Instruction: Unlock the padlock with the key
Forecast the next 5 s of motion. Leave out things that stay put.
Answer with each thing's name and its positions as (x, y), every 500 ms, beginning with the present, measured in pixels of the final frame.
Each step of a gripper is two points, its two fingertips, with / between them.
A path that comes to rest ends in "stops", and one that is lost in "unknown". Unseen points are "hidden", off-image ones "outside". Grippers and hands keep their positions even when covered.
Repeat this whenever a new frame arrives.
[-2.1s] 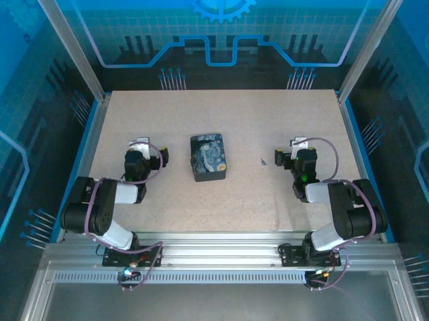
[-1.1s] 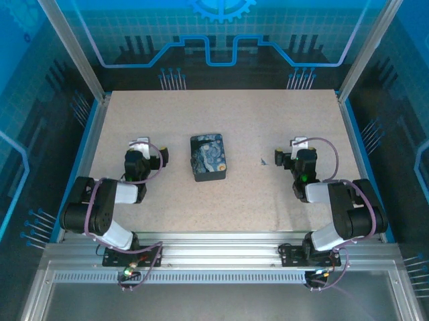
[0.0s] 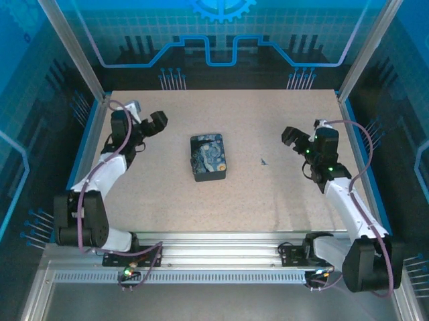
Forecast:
Starry Night tin box: (208, 157) (209, 158) (209, 159) (212, 165) (211, 164) (212, 161) (216, 156) (219, 151) stops
small blue padlock: (192, 162) (192, 163) (192, 164) (196, 175) (204, 178) (210, 179) (216, 174) (219, 169) (220, 168) hidden hidden
robot's left gripper: (145, 123)/(163, 116) (186, 128)/(202, 123) (198, 135)/(213, 132) (197, 146)/(211, 143) (192, 155)/(205, 151) (187, 166)/(196, 161) (193, 162)/(203, 157) (198, 153)/(209, 147) (199, 153)/(210, 147) (196, 152)/(209, 145) (189, 156)/(204, 150)
robot's right gripper: (288, 131)/(308, 141) (249, 158)/(268, 163) (233, 180)/(253, 184) (215, 183)/(230, 187) (221, 168)/(234, 175) (220, 156)/(230, 160) (224, 150)/(234, 153) (230, 145)/(241, 148) (229, 144)/(241, 148) (230, 145)/(244, 149) (250, 147)/(264, 150)

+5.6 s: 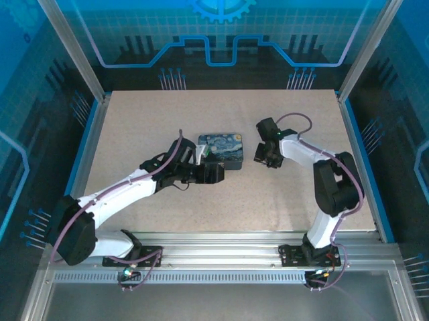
small key on a ring: hidden hidden hidden (263, 162) (264, 164) hidden (238, 138) (233, 136) (230, 134) (228, 134) (227, 134)
robot's left gripper: (207, 175)/(223, 175) (206, 182)/(223, 181) (206, 183)/(222, 182) (204, 184)/(221, 183) (203, 182)/(220, 181) (205, 158)/(218, 154) (212, 147)/(220, 146) (217, 142)/(223, 141) (226, 139)/(229, 142) (224, 135)/(230, 140) (229, 137)/(233, 141)
robot's right gripper: (260, 160)/(269, 163) (260, 158)/(267, 161) (261, 161)/(267, 163) (263, 162)/(264, 162) (265, 160)/(265, 160) (250, 137)/(250, 137) (241, 135)/(241, 135) (236, 132)/(236, 132) (229, 132)/(229, 132) (231, 129)/(231, 129) (227, 127)/(227, 127)

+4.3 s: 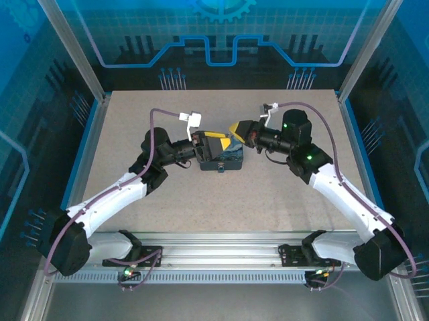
small key on a ring: (229, 134) (227, 134) (227, 134) (230, 135) (231, 137) (230, 143) (232, 160) (232, 163) (232, 164) (233, 164) (235, 161)
robot's left gripper: (225, 136)/(229, 141) (228, 137)/(233, 141) (229, 138)/(232, 140) (229, 141)/(231, 142) (229, 144)/(229, 144) (228, 145)/(228, 145) (229, 165)/(229, 165) (230, 167)/(230, 167) (230, 167)/(230, 167) (230, 167)/(230, 167) (228, 162)/(228, 162)
robot's right gripper: (231, 129)/(231, 129) (228, 127)/(228, 128) (228, 127)/(228, 127) (231, 125)/(231, 126) (235, 127)/(235, 129) (251, 136)/(255, 141) (241, 149)/(246, 151) (231, 159)/(234, 159) (233, 161)/(235, 160) (236, 162)/(236, 161) (239, 160)/(240, 159)

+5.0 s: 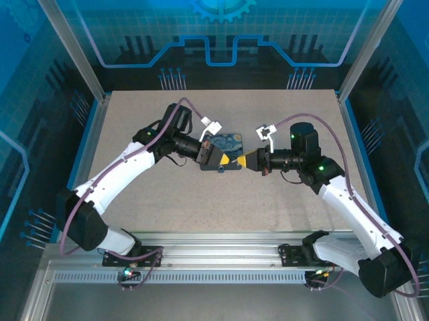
small key on a ring: (235, 161) (237, 166) (237, 156) (233, 145) (229, 137) (229, 137) (229, 137) (222, 133) (217, 136) (218, 139) (221, 139)
robot's left gripper: (228, 161)/(228, 161) (217, 151)/(222, 148) (215, 145)/(220, 138) (224, 135)/(226, 126) (231, 132)/(232, 125) (232, 131)/(232, 126) (232, 129)/(232, 129) (222, 123)/(222, 123) (215, 132)/(215, 132) (218, 135)/(218, 135) (221, 133)/(221, 133)
robot's right gripper: (240, 160)/(240, 160) (239, 161)/(239, 161) (240, 153)/(241, 152) (234, 141)/(234, 141) (233, 137)/(233, 137) (231, 137)/(231, 136) (231, 137)/(232, 135) (236, 149)/(244, 140) (242, 143)/(263, 137) (231, 146)/(235, 148) (226, 142)/(228, 144)

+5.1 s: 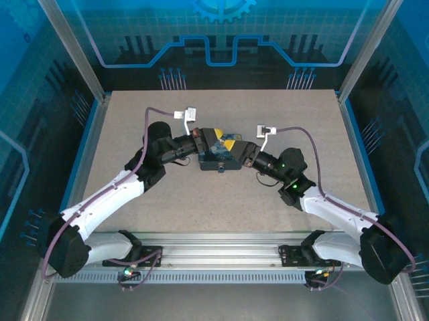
small key on a ring: (222, 139) (222, 138) (223, 138) (223, 138) (224, 140) (225, 141) (226, 141) (227, 141) (227, 141) (227, 141) (234, 146)

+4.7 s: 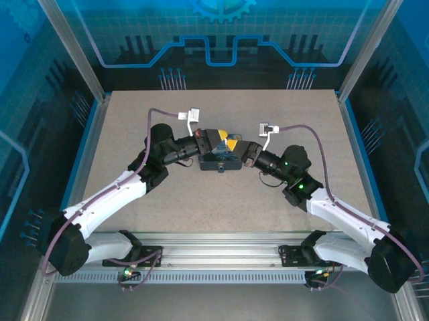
small key on a ring: (227, 140) (238, 149) (250, 159) (252, 161) (254, 163) (255, 162) (254, 155) (252, 149) (250, 143) (246, 139) (243, 138)
robot's left gripper: (226, 134)/(226, 134) (220, 137)/(226, 134) (197, 156)/(212, 149) (192, 155)/(209, 146) (202, 137)/(217, 129) (209, 136)/(224, 128) (201, 149)/(216, 143) (208, 176)/(224, 176) (213, 171)/(230, 174) (218, 169)/(234, 173) (222, 168)/(238, 173)
robot's right gripper: (229, 142)/(229, 142) (233, 144)/(233, 144) (253, 153)/(253, 153) (258, 162)/(258, 162) (258, 164)/(259, 164) (257, 166)/(257, 166) (257, 154)/(258, 154) (257, 138)/(257, 138) (258, 139)/(258, 139) (251, 136)/(251, 136) (248, 134)/(249, 134)

